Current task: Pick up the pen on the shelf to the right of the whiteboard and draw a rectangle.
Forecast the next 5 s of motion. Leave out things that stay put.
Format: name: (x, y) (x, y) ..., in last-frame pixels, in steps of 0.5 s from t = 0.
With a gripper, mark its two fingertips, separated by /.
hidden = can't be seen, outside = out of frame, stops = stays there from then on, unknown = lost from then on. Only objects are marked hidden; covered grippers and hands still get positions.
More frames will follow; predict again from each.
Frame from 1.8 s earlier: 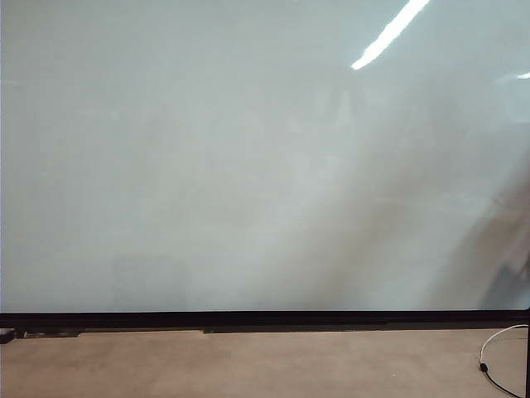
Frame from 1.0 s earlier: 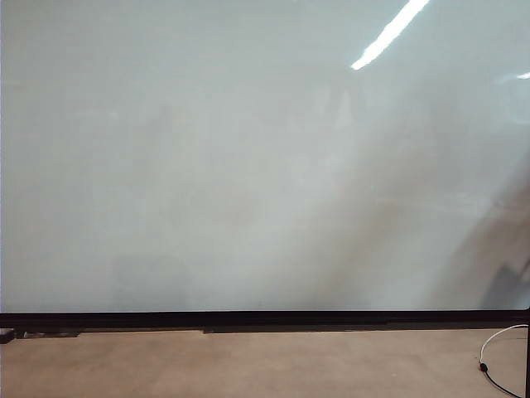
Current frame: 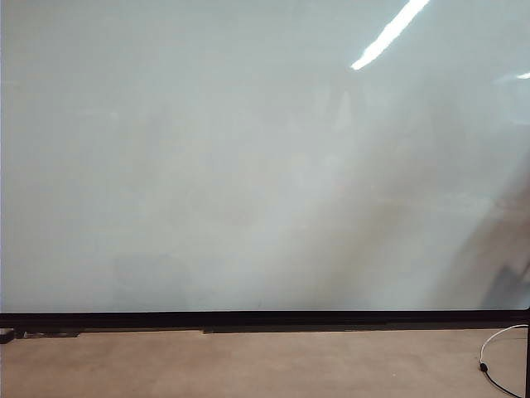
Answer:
white marker pen with black tip: hidden hidden hidden hidden hidden hidden (494, 89) (413, 115) (337, 147) (313, 164) (304, 167)
robot's right gripper: outside outside outside outside outside outside (520, 79)/(526, 78) (437, 104)/(443, 101) (344, 139)/(348, 136) (322, 155)/(326, 152) (314, 160)/(318, 157)

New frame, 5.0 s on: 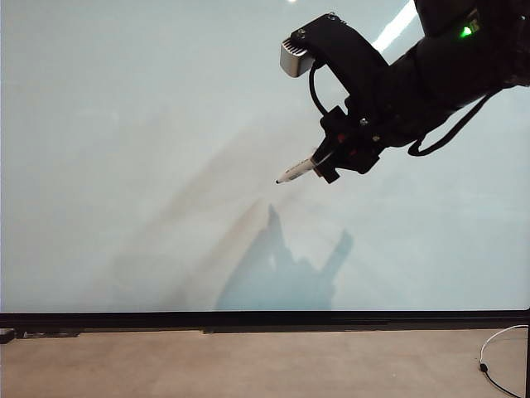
white marker pen with black tip: (304, 167) (309, 168) (314, 167) (311, 167) (308, 167) (307, 164) (307, 156) (307, 138) (307, 129) (305, 118) (305, 117)
robot's right gripper: (314, 159)/(318, 156) (318, 163)/(322, 159) (324, 161)/(328, 157) (322, 160)/(325, 157) (320, 160)/(323, 157) (320, 160)/(323, 156) (320, 146)/(324, 143) (321, 133)/(325, 130) (321, 118)/(325, 115) (319, 110)/(323, 107) (318, 110)/(322, 107)

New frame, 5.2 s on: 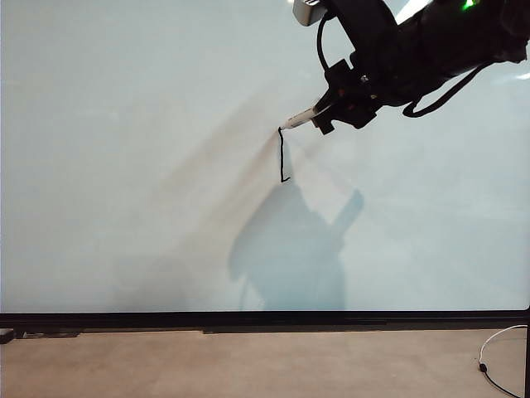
white marker pen with black tip: (305, 116) (309, 108) (308, 112) (312, 126) (315, 121) (312, 120) (314, 115) (328, 110) (347, 107) (355, 104) (363, 104)
robot's right gripper: (316, 109)/(320, 106) (328, 99)/(333, 96) (328, 104)/(332, 104) (329, 116)/(334, 116) (331, 113)/(335, 113) (328, 116)/(332, 116) (331, 106)/(335, 106) (343, 108)/(347, 108) (366, 101)/(370, 101) (377, 97)/(381, 97) (383, 98)/(387, 98)

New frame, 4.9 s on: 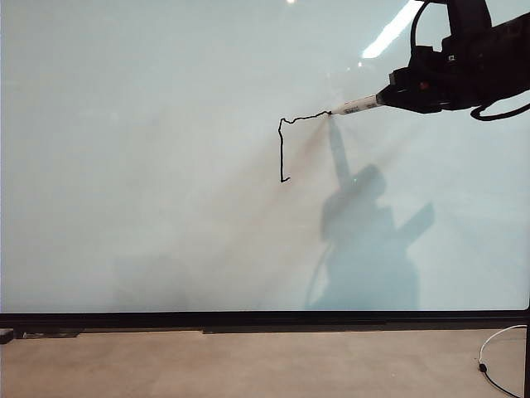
white marker pen with black tip: (362, 104) (370, 104) (361, 109) (338, 133) (327, 166) (319, 168) (316, 171) (314, 173) (316, 173) (326, 172) (343, 171)
robot's right gripper: (382, 98)/(386, 98) (391, 99)/(396, 99) (387, 94)/(391, 94) (359, 137)/(363, 137) (344, 164)/(348, 164) (334, 164)/(338, 163) (334, 170)/(337, 169) (331, 170)/(335, 170) (333, 171)/(337, 171) (343, 169)/(348, 169) (361, 168)/(365, 167)

